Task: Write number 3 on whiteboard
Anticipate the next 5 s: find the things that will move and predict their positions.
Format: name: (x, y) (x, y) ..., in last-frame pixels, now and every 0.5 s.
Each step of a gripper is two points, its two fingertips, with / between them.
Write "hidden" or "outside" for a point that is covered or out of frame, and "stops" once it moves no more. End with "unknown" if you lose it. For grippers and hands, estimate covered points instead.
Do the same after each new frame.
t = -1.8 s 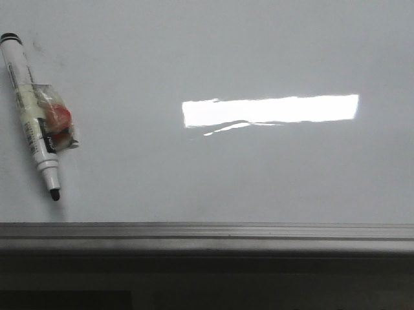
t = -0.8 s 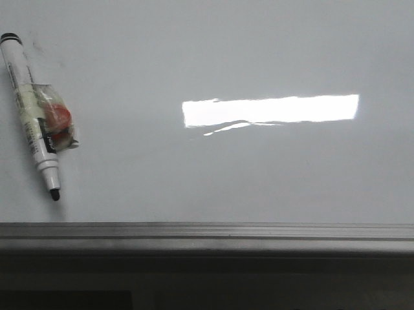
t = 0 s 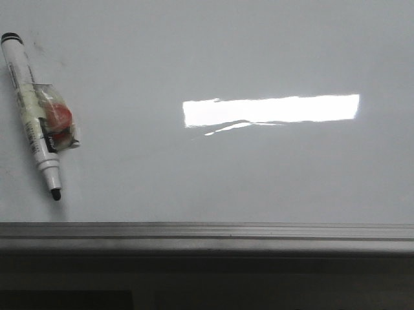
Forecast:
white marker with taped red magnet: (36, 116) (36, 116) (36, 116) (36, 116) (36, 116) (36, 116) (39, 116) (58, 112) (91, 103) (146, 87) (143, 94)
left gripper: outside outside outside outside (3, 111)/(0, 68) (30, 134)/(4, 120) (65, 141)/(26, 149) (70, 149)/(44, 142) (94, 152)/(75, 137) (126, 154)/(111, 120) (123, 160)/(106, 128)
right gripper: outside outside outside outside outside outside outside outside outside (362, 68)/(387, 68) (91, 111)/(139, 103)

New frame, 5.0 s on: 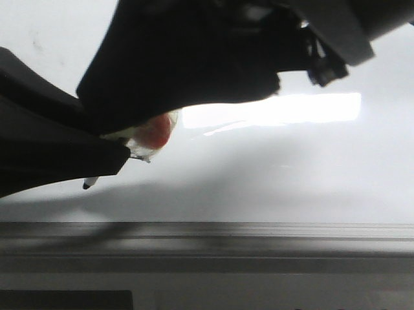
white marker with taped red magnet: (143, 94) (144, 102) (160, 43) (171, 10) (181, 26) (179, 57) (144, 83) (114, 91) (88, 92) (63, 107) (61, 113)
left gripper: (123, 160)/(106, 128) (124, 170)/(110, 133) (63, 134)/(44, 86) (25, 110)/(3, 57) (24, 107)/(1, 54) (40, 114)/(16, 61) (80, 131)/(52, 80) (107, 147)/(74, 104) (99, 156)/(67, 129) (83, 162)/(54, 144) (87, 156)/(48, 145)
right gripper: (91, 111)/(139, 103) (114, 71)/(152, 68) outside outside outside outside outside (84, 34)/(134, 32) (119, 13)/(164, 13) (183, 0)/(220, 0) outside

